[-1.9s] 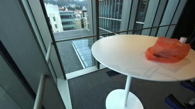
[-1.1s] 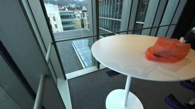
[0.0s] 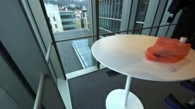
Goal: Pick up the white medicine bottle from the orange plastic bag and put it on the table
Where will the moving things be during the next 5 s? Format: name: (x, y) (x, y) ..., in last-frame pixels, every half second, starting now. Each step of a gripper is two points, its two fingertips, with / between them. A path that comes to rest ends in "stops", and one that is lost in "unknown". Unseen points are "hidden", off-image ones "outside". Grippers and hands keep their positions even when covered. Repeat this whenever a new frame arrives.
black robot gripper: (169, 22)/(182, 24) (169, 26)/(182, 27) (166, 28)/(180, 29) (165, 32)/(179, 33) (166, 37)/(179, 38) (166, 39)/(180, 40) (166, 41)/(180, 42) (168, 42)/(181, 43) (169, 43)/(181, 44) (169, 44)/(181, 45) (170, 44)/(180, 45)

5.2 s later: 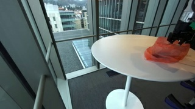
white medicine bottle: hidden (172, 49) (174, 44) (176, 36) (182, 31) (188, 32) (194, 36) (194, 40) (194, 45) (191, 50) (188, 51)
black robot gripper: (170, 44)/(179, 45) (171, 43)/(178, 45) (171, 38)/(178, 40) (175, 30)/(182, 32) (181, 24)/(187, 26) (188, 25)/(193, 27) (194, 29)/(194, 31) (194, 34)/(194, 36) (194, 38)/(194, 40) (190, 43)/(194, 45) (184, 43)/(194, 46)

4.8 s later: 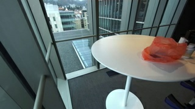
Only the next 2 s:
black robot gripper: (186, 43)/(194, 47) (182, 42)/(194, 44) (182, 36)/(194, 38) (180, 28)/(193, 31) (177, 21)/(190, 23)

